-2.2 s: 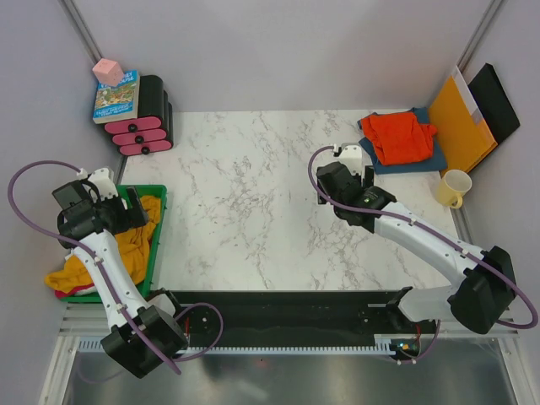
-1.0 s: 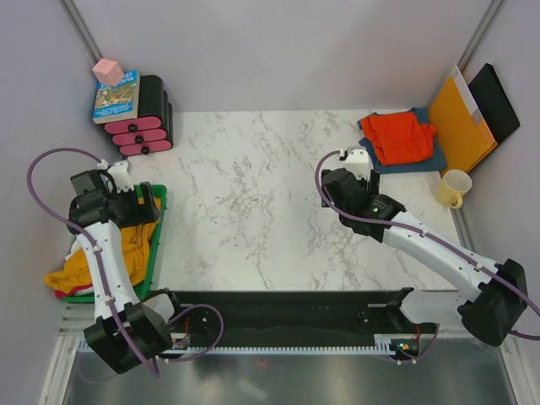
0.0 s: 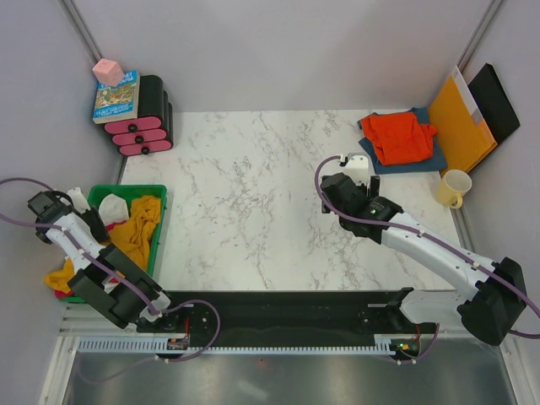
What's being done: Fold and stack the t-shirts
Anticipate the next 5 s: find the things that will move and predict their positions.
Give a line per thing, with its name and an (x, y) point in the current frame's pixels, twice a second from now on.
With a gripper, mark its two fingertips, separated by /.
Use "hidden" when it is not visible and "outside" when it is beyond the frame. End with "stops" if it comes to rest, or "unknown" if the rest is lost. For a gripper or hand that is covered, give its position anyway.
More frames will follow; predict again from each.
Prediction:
mustard yellow t-shirt: (116, 251) (114, 220) (131, 190) (183, 183) (214, 206) (228, 224) (229, 223) (229, 223) (231, 219) (242, 216) (255, 216)
robot's left gripper: (96, 245)/(109, 239) (98, 225)/(98, 225) (120, 122)/(120, 122) (162, 100)/(162, 100) (247, 159)/(247, 159) (250, 152)/(269, 174) (176, 179)/(203, 188) (153, 201)/(181, 204) (152, 211)/(179, 211) stops
robot's right gripper: (332, 198)/(363, 199) (331, 200)/(362, 200) (327, 195)/(358, 194) (333, 193)/(365, 193) (336, 200)/(368, 202) (335, 210)/(366, 211) (280, 230)/(308, 221) (253, 233)/(278, 223) (273, 218)/(273, 218) (306, 209)/(306, 209) (346, 200)/(346, 200)

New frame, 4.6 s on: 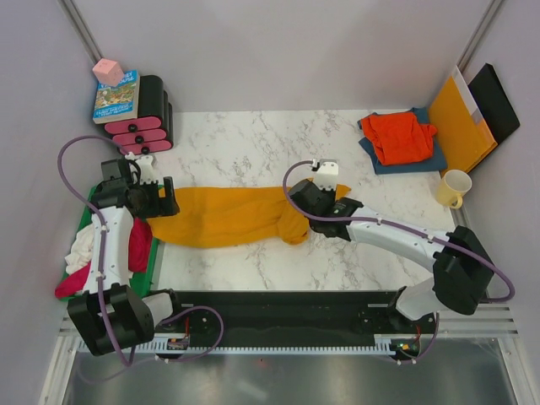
mustard yellow t-shirt: (245, 215) (258, 216) (263, 217) (263, 217) (267, 213) (278, 184) (287, 155) (281, 176) stops
robot's left gripper: (151, 211)/(178, 209) (151, 214)/(177, 211) (171, 220)/(194, 221) (169, 222)/(191, 223) (179, 225)/(179, 225) (161, 126)/(161, 126) (152, 141)/(152, 141) (172, 144)/(172, 144) (165, 145)/(190, 145) (158, 156)/(185, 157) (163, 182)/(189, 183)
robot's right gripper: (317, 202)/(317, 202) (348, 202)/(348, 202) (345, 207)/(345, 207) (344, 206)/(344, 206) (344, 206)/(344, 206) (388, 114)/(388, 114) (398, 127)/(398, 127) (372, 134)/(372, 134) (343, 126)/(363, 129) (325, 181)/(340, 182) (317, 211)/(330, 212)

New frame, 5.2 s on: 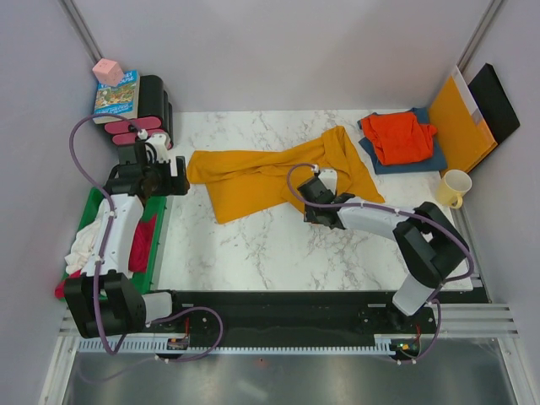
mustard yellow t-shirt: (284, 178) (284, 178) (285, 179) (285, 179) (285, 179) (285, 179) (286, 167) (287, 155) (277, 173) (273, 176) (269, 170)
robot's left gripper: (161, 185)/(188, 185) (162, 188)/(188, 188) (168, 191)/(192, 191) (174, 177)/(194, 175) (178, 178)/(193, 176) (186, 177)/(186, 177) (165, 146)/(165, 146) (125, 109)/(125, 109) (104, 127)/(104, 127) (94, 122)/(94, 122) (127, 107)/(127, 107)
robot's right gripper: (311, 215)/(324, 215) (315, 217)/(317, 217) (319, 217)/(319, 217) (319, 211)/(319, 211) (318, 212)/(318, 212) (317, 211)/(317, 211) (345, 131)/(345, 131) (448, 79)/(448, 79) (489, 75)/(489, 75) (494, 64)/(494, 64) (406, 68)/(406, 68)

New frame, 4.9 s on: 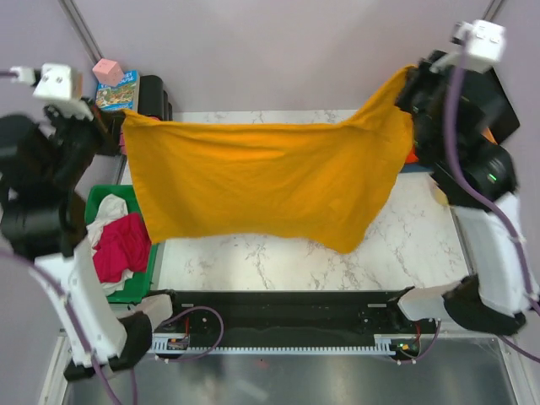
mustard yellow t-shirt: (272, 173) (260, 150) (276, 100) (286, 152) (278, 194) (277, 209) (278, 206) (278, 206) (278, 209) (278, 213) (279, 215)
robot's left gripper: (123, 110)/(123, 110) (139, 76)/(139, 76) (121, 86)/(121, 86) (92, 108)/(92, 108) (152, 127)/(152, 127) (187, 156)/(187, 156) (181, 141)/(181, 141) (179, 140)/(179, 140) (176, 146)/(176, 146) (176, 155)/(176, 155) (175, 163)/(175, 163)
robot's right gripper: (414, 69)/(414, 69) (364, 50)/(364, 50) (391, 51)/(391, 51) (486, 45)/(486, 45) (379, 87)/(379, 87) (339, 124)/(339, 124) (333, 116)/(333, 116) (337, 131)/(337, 131) (350, 143)/(350, 143) (356, 152)/(356, 152) (356, 174)/(356, 174)

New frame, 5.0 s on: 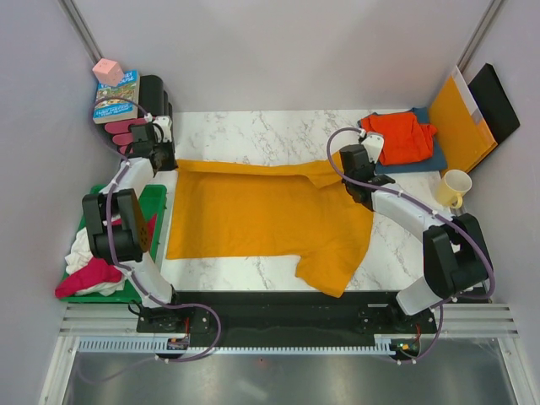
mustard yellow t-shirt: (279, 215) (280, 217) (280, 218) (280, 219) (280, 219) (280, 219) (285, 215) (286, 214) (285, 212) (284, 207) (275, 194)
robot's left gripper: (175, 163)/(175, 163) (176, 179)/(176, 179) (178, 191)/(178, 191) (180, 197)/(180, 197) (168, 172)/(187, 172) (189, 168)/(195, 168) (192, 165)/(198, 165) (193, 165)/(201, 165) (200, 160)/(207, 160) (214, 176)/(220, 177) (212, 158)/(219, 158)
robot's right gripper: (356, 174)/(356, 174) (357, 186)/(357, 186) (357, 187)/(357, 187) (358, 200)/(358, 200) (342, 171)/(366, 179) (338, 173)/(338, 173) (345, 170)/(345, 170) (342, 168)/(347, 170) (332, 168)/(337, 169) (327, 165)/(332, 167) (322, 156)/(328, 158)

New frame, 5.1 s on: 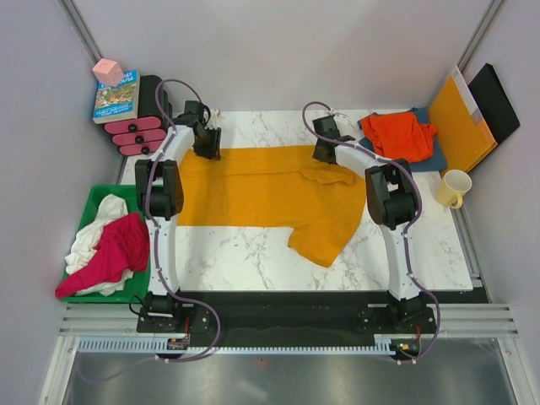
robot's left gripper: (212, 158)/(220, 159) (200, 153)/(212, 155) (203, 198)/(212, 200) (203, 203)/(211, 204) (205, 209)/(212, 210) (206, 210)/(213, 211) stops
robot's right gripper: (321, 156)/(329, 158) (321, 154)/(321, 154) (326, 185)/(326, 185) (323, 188)/(332, 188) (319, 180)/(326, 181) (319, 174)/(326, 174) (314, 170)/(321, 170) (307, 182)/(315, 182) (308, 176)/(315, 176) (315, 174)/(320, 174) (319, 178)/(319, 178)

